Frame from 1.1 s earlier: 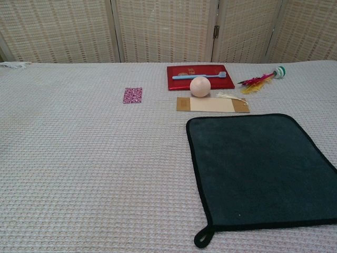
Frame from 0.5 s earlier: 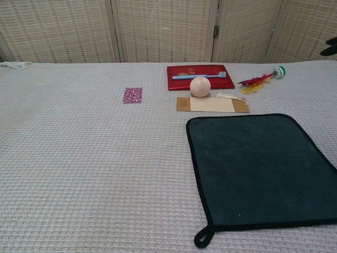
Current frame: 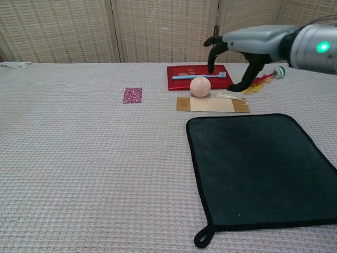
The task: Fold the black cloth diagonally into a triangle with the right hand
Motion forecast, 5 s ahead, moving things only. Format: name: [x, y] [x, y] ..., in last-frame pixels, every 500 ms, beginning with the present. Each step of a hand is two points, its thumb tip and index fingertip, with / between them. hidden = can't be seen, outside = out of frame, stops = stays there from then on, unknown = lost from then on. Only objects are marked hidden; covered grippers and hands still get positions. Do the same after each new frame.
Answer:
black and yellow cloth: [265, 172] [265, 172] [265, 172] [265, 172] [266, 172] [272, 176] [283, 182] [289, 182] [290, 182] stops
right robot hand: [227, 89]/[211, 73] [185, 110]/[177, 105] [193, 122]/[184, 116] [196, 123]/[192, 120] [203, 121]/[201, 119] [256, 143]/[254, 141] [322, 186]/[320, 183] [336, 198]/[336, 194] [336, 202]/[336, 197] outside outside

